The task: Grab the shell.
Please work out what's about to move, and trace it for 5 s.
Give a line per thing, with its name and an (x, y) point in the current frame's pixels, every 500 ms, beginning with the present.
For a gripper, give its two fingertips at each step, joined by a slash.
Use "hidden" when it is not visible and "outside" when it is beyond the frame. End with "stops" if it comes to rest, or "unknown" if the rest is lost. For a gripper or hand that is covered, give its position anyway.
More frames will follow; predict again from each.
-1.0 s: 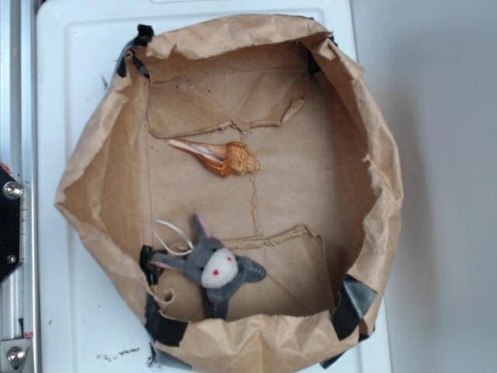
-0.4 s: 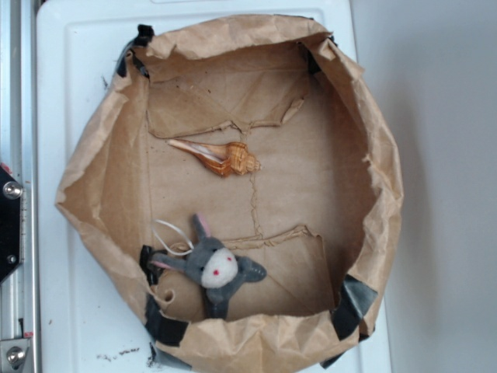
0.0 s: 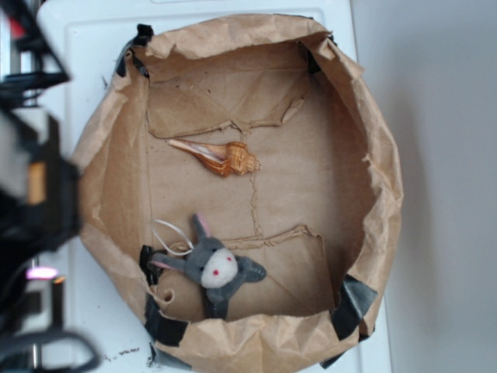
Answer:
orange spiral seashell: (221, 158) (221, 158) hidden (221, 158) (221, 158) (219, 157) (214, 155) (208, 146) (208, 146) (211, 147) (203, 146)
black robot gripper: outside (151, 214)/(155, 144) (206, 192)/(217, 129) (219, 185)/(235, 124) (226, 179)/(242, 121) (236, 166)/(252, 114) (231, 159)/(247, 109) (195, 164)/(212, 112) (194, 168)/(208, 115) (215, 169)/(226, 123) (217, 162)/(224, 134)

